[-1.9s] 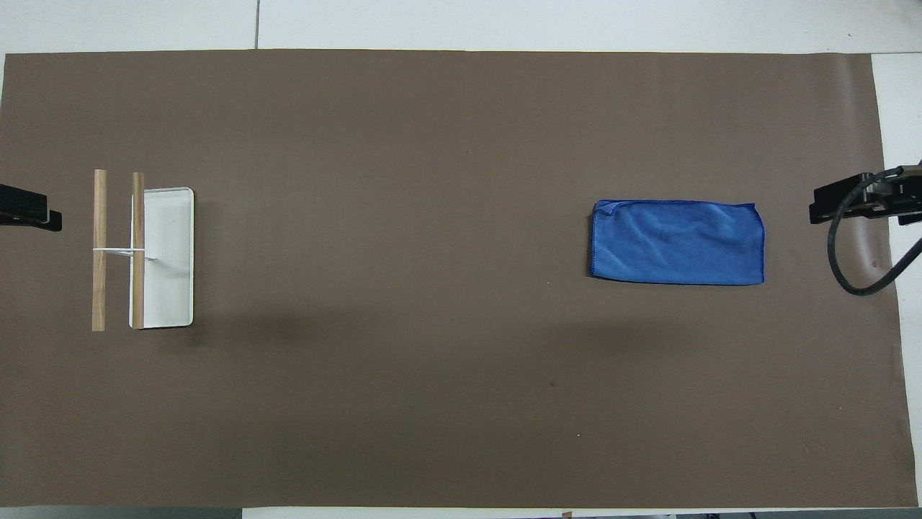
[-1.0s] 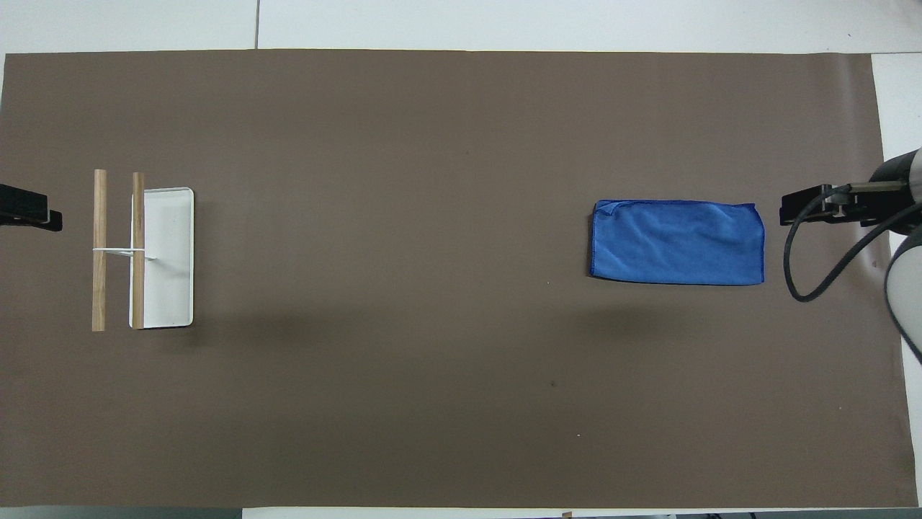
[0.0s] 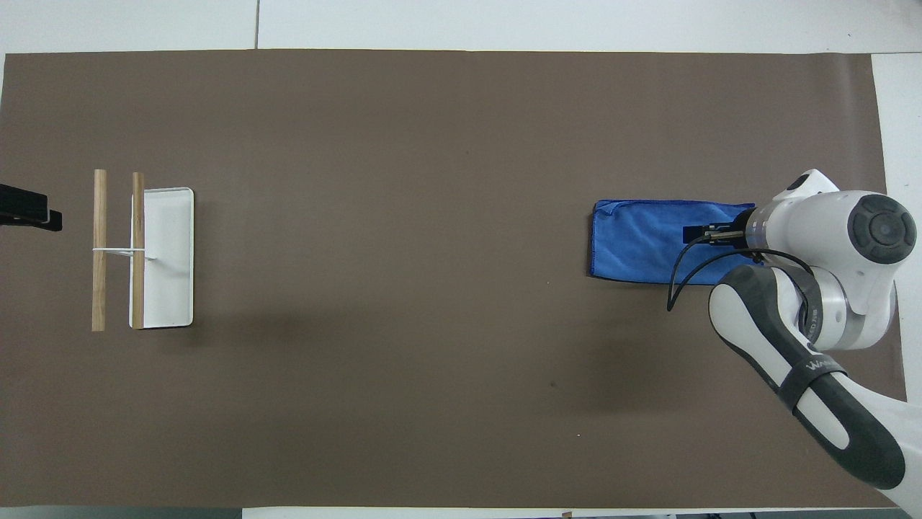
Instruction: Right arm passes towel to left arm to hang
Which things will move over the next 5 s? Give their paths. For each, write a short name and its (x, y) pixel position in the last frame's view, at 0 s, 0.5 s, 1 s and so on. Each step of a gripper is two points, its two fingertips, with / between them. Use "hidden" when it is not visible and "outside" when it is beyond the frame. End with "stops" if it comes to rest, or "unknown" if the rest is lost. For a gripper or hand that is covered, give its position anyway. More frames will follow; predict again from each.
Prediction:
blue towel: (677, 242) (677, 241) (666, 239) (647, 214) (584, 186) (475, 170) (376, 167) (308, 170) (288, 176) (269, 190) (268, 192)
robot's left gripper: (53, 223)/outside (53, 223)/outside (53, 223)/outside (53, 223)/outside (53, 223)/outside (53, 223)/outside (53, 223)/outside (82, 221)/(8, 230) (175, 191)/(122, 235) (225, 168)/(217, 236) (247, 168)/(251, 233)
robot's right gripper: (739, 232)/(687, 234) (720, 232)/(685, 234) (696, 232)/(692, 233) (678, 193)/(674, 193) (600, 168)/(596, 165) (491, 141)/(488, 136) (397, 135)/(395, 129) (335, 142)/(334, 136) (314, 147)/(314, 141) (295, 164)/(294, 158) (293, 165)/(292, 159)

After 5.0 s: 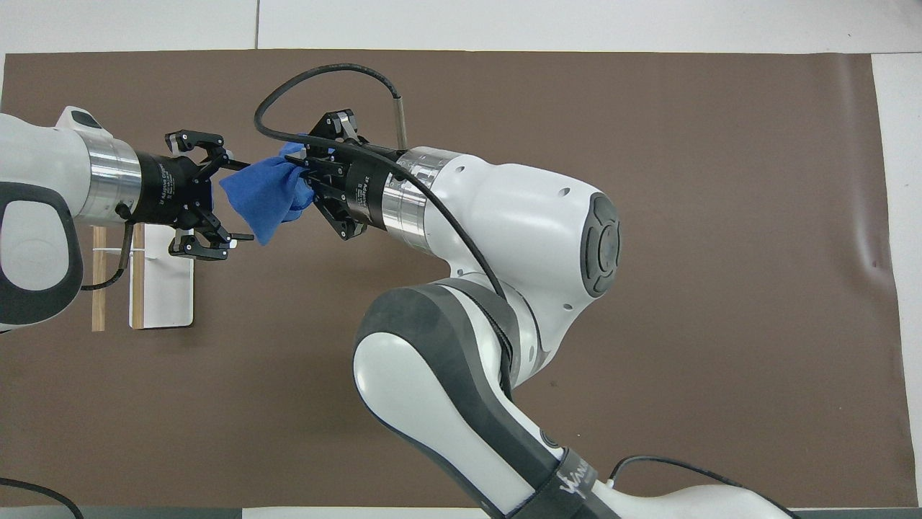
blue towel: (268, 192) (267, 192) (267, 191) (276, 193) (301, 200) (294, 198) (209, 228) (187, 208) (142, 211) (116, 221) (118, 231)
robot's left gripper: (245, 168)/(249, 233) (263, 176)/(267, 232) (273, 200)/(273, 202) (267, 194)/(268, 195) (266, 190)/(266, 192) (248, 187)/(248, 189) (170, 207)/(169, 208) (127, 181)/(126, 183) (56, 172)/(56, 173) (12, 182)/(11, 183) (14, 213)/(12, 214)
robot's right gripper: (293, 165)/(292, 159) (294, 165)/(293, 160) (294, 165)/(293, 159) (296, 163)/(295, 157) (369, 158)/(353, 101) (548, 157)/(503, 122) (697, 183)/(637, 176) (820, 200)/(744, 192) (901, 217)/(813, 209) (884, 217)/(799, 210) (876, 216)/(792, 204)

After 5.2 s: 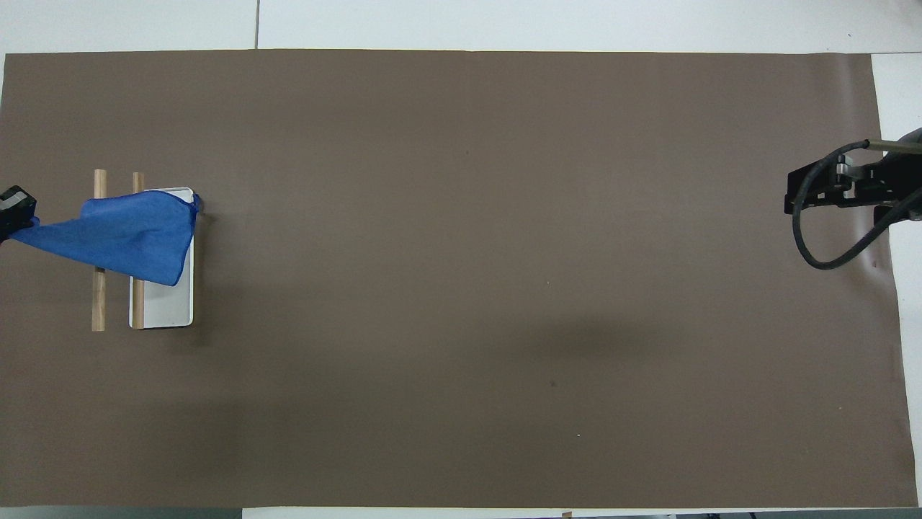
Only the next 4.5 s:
robot's left gripper: (22, 223)/(21, 224) (30, 241)/(25, 246) (27, 209)/outside (23, 148)/outside (103, 162)/(43, 198) (76, 199)/(0, 216) (74, 214)/(0, 227) (58, 237)/outside (97, 235)/(22, 237) (92, 240)/(15, 241)

